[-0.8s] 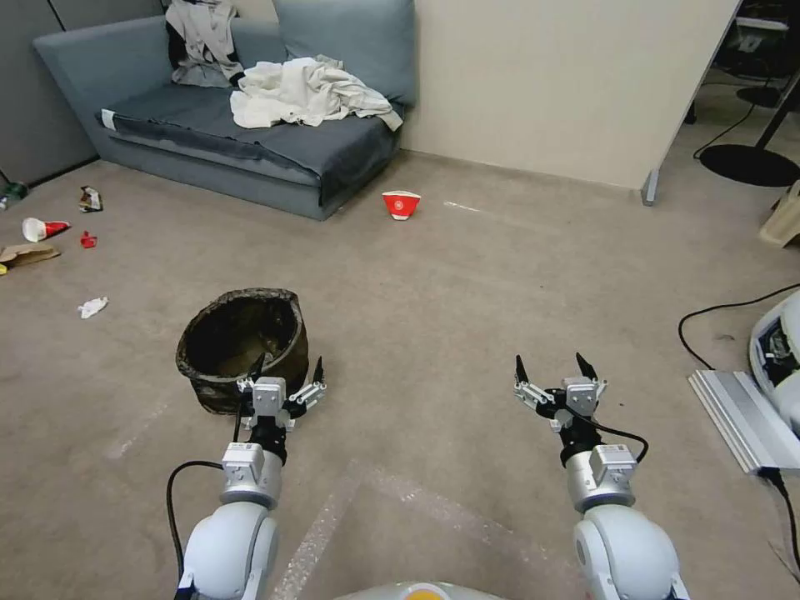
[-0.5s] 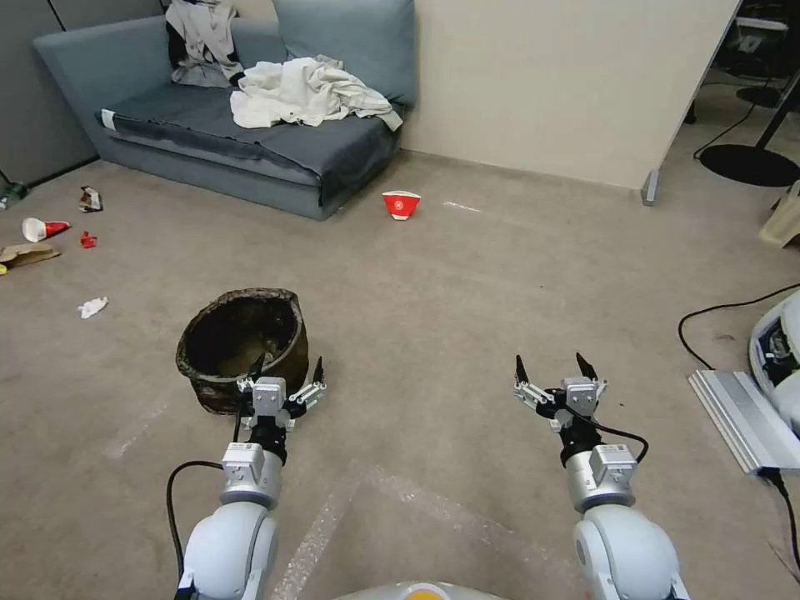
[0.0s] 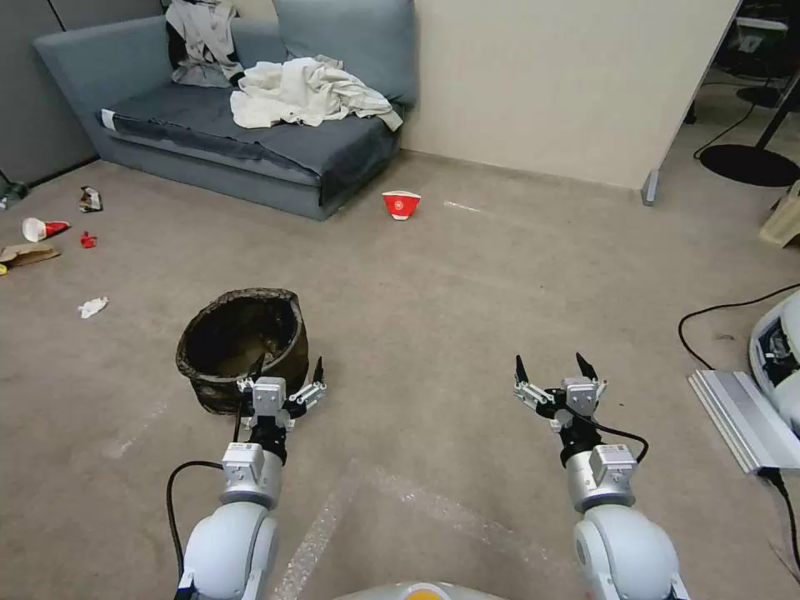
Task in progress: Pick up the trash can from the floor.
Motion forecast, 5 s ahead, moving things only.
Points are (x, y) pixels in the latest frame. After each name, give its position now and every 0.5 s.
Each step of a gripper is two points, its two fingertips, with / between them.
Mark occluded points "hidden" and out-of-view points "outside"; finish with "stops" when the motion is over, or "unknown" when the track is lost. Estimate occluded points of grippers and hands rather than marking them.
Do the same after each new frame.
trash can with black liner: (245, 356) (245, 356) (245, 356) (250, 355) (288, 344) (313, 337) (310, 356) (304, 382) (301, 402) stops
robot's left gripper: (266, 354)/(323, 357) (247, 352)/(309, 354) (174, 344)/(259, 342) (177, 348)/(261, 346) (181, 344)/(265, 344) (178, 344)/(262, 343) (175, 346)/(260, 344) (169, 349)/(255, 346) (162, 350)/(244, 344) (190, 357)/(250, 343) (220, 374)/(273, 358)
robot's right gripper: (577, 350)/(518, 352) (592, 346)/(528, 346) (651, 334)/(570, 326) (642, 342)/(564, 335) (644, 344)/(566, 335) (638, 344)/(562, 337) (637, 343)/(561, 336) (635, 342)/(559, 335) (629, 344)/(555, 337) (608, 367)/(540, 363) (594, 382)/(529, 379)

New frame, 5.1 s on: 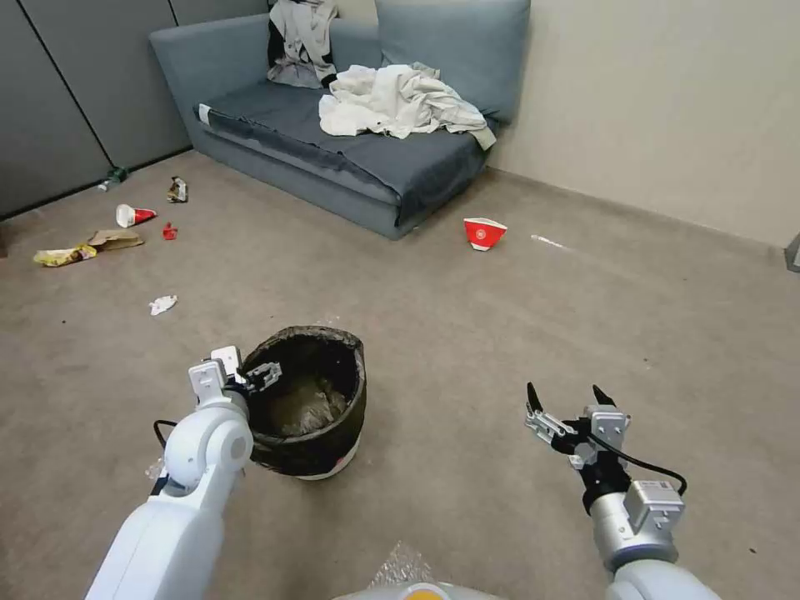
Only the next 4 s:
trash can with black liner: (301, 402) (301, 402) (302, 400) (312, 377) (321, 365) (326, 369) stops
robot's left gripper: (218, 376)/(271, 361) (219, 392)/(264, 377) (234, 394)/(252, 388) (253, 364)/(256, 363) (268, 362)/(270, 361) stops
robot's right gripper: (594, 383)/(529, 381) (595, 385)/(530, 382) (596, 381)/(530, 379) (599, 378)/(532, 376) (604, 375)/(536, 372) stops

